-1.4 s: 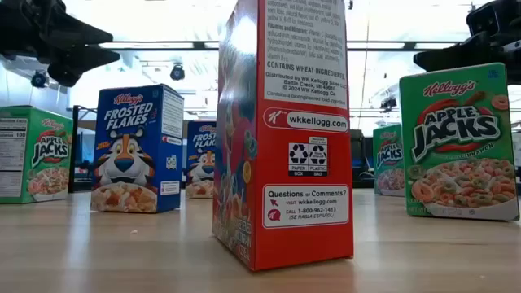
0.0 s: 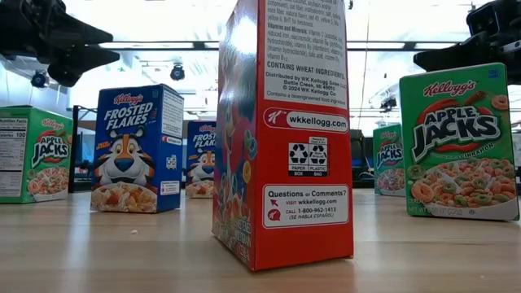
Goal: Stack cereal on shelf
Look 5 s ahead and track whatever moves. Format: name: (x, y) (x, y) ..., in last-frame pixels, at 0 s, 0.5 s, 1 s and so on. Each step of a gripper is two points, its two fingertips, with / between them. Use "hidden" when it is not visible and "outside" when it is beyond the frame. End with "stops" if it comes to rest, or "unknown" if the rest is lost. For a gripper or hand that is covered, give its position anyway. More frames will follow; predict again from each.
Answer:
robot's left gripper: (118, 56)/(111, 40) (118, 56)/(111, 40) (118, 56)/(111, 40) (117, 24)/outside (112, 3)/outside outside (116, 2)/outside outside stops
robot's right gripper: (414, 74)/(414, 74) (414, 73)/(414, 74) (414, 74)/(414, 74) (414, 73)/(414, 74) (398, 56)/(398, 57) (373, 39)/(373, 40) (326, 52)/(326, 52) (323, 78)/(323, 78) (326, 79)/(327, 79) stops

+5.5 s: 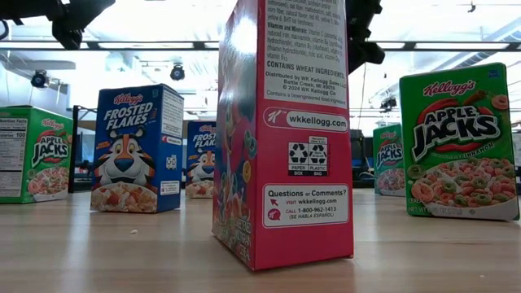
blue Frosted Flakes box: hidden hidden hidden hidden hidden hidden (246, 4) (232, 42) (228, 90) (224, 85) (235, 85)
robot's right gripper: (319, 74)/(332, 82) (316, 91)/(331, 98) (316, 121)/(331, 124) (319, 125)/(329, 127) (321, 125)/(328, 126) (320, 78)/(325, 83) outside/(295, 6) (253, 27)/(257, 31) (243, 62)/(246, 64) (231, 56)/(236, 59) (230, 66)/(237, 69)

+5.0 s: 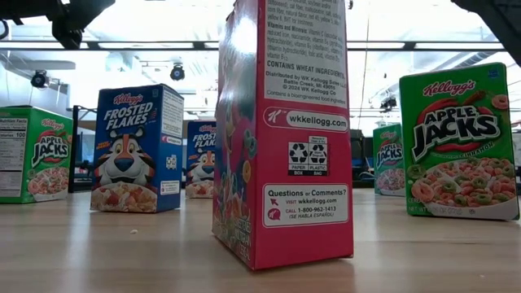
blue Frosted Flakes box: (235, 85) (233, 88) (231, 90) (230, 92) (229, 92) (225, 93) (221, 94) (221, 97) (223, 99) (227, 101) hidden
robot's right gripper: (230, 66)/(237, 69) (228, 63)/(236, 67) (226, 55)/(233, 59) (234, 43)/(239, 48) (252, 90)/(252, 90) (236, 96)/(236, 96) (225, 89)/(225, 89) (227, 103)/(227, 103) (230, 114)/(230, 114) stops

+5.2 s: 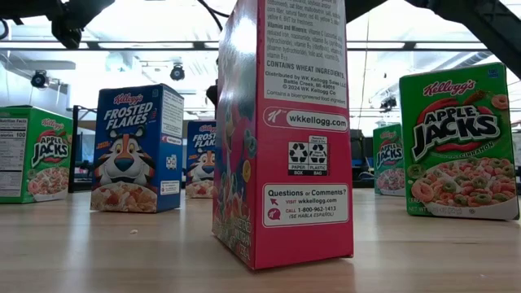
robot's left gripper: outside outside outside outside outside (140, 10)/outside (148, 16)/outside (166, 10)/outside (46, 62)/(72, 53) (20, 81)/(55, 74) (5, 109)/(41, 107)
robot's right gripper: (227, 111)/(227, 111) (231, 111)/(231, 111) (232, 112)/(232, 112) (226, 83)/(226, 83) (264, 61)/(264, 61) (283, 21)/(283, 21) (287, 15)/(287, 15) (288, 24)/(288, 24) (289, 30)/(289, 30) stops

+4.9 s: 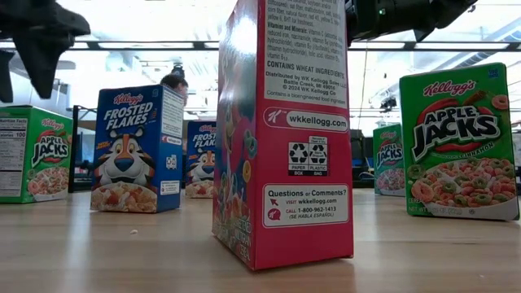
green Apple Jacks box: (33, 154) (45, 147) (57, 140) (78, 124) (115, 95) (151, 65) (167, 70) (178, 84) (189, 98) (190, 101) (191, 103)
robot's left gripper: (7, 104)/(43, 101) (11, 124)/(45, 122) (19, 125)/(41, 124) (89, 62)/(99, 54) (119, 4)/outside (143, 34)/(137, 35) (161, 69)/(156, 70) (169, 84)/(164, 85) (182, 87)/(178, 85) (183, 88)/(181, 86) (186, 81)/(184, 80)
robot's right gripper: (290, 34)/(290, 34) (290, 34)/(290, 34) (290, 34)/(290, 34) (294, 44)/(294, 44) (296, 47)/(296, 47) stops

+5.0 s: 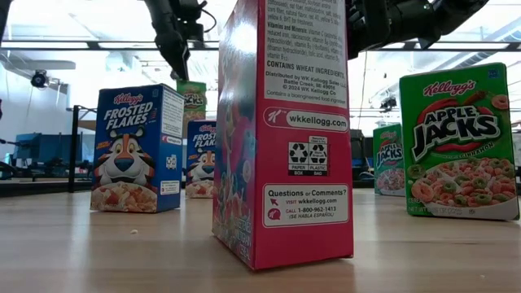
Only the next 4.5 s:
robot's left gripper: (186, 81)/(184, 80) (186, 49)/(188, 46) (185, 39)/(186, 30) (176, 78)/(177, 77) (184, 98)/(184, 98) (179, 114)/(179, 114) (187, 114)/(187, 114) (189, 103)/(189, 103) (193, 113)/(193, 113) (189, 119)/(189, 119)

